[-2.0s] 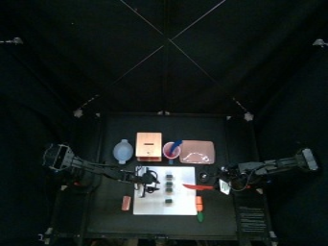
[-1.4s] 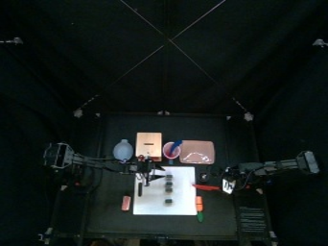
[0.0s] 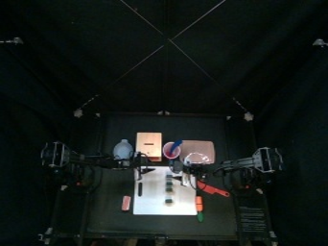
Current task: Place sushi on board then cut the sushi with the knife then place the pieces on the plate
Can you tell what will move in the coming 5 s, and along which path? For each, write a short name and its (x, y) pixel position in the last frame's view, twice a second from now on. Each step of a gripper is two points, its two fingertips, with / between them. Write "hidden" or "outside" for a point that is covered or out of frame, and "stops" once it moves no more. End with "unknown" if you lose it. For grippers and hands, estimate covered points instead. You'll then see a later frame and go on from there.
dark green sushi piece: (169, 177) (169, 177) (169, 177) (179, 166) (188, 155) (189, 154) (189, 154) (189, 154) (189, 154) (189, 154) hidden
dark green sushi piece: (169, 184) (169, 184) (169, 184) (169, 184) (169, 184) (169, 184) (169, 184) (169, 184) (169, 184) (170, 183) (187, 164)
right gripper: (172, 178)/(174, 169) (169, 179)/(171, 172) (168, 179)/(169, 174) (178, 168)/(180, 164) (186, 157)/(190, 152) (184, 163)/(187, 156) (176, 178)/(178, 170) (170, 186)/(172, 178) (168, 187)/(169, 181) (169, 185)/(170, 180) (186, 166)/(188, 162)

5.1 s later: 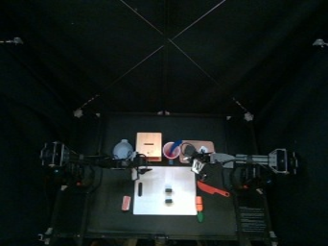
dark green sushi piece: (191, 161) (196, 155) hidden (196, 155) stops
dark green sushi piece: (169, 190) (169, 190) (169, 190) (169, 190) (169, 190) (170, 190) (179, 179) (197, 152) (200, 150) stops
right gripper: (189, 163)/(192, 158) (195, 157)/(198, 153) (190, 158)/(194, 151) (180, 175)/(182, 168) (172, 190)/(173, 183) (169, 192)/(170, 187) (178, 181)/(180, 176) (195, 154)/(199, 150) (195, 154)/(200, 148) (190, 163)/(195, 156) (177, 188)/(179, 181)

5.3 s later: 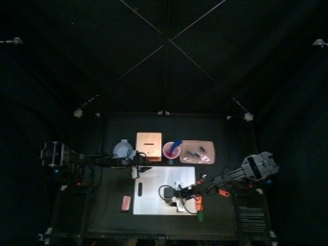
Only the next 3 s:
dark green sushi piece: (169, 201) (170, 196) (172, 191) (185, 172) (198, 154) (205, 146) (206, 147)
right gripper: (169, 204)/(169, 197) (170, 199)/(170, 192) (171, 194)/(172, 188) (184, 175)/(186, 170) (196, 156)/(200, 151) (202, 149)/(206, 144) (202, 149)/(207, 145)

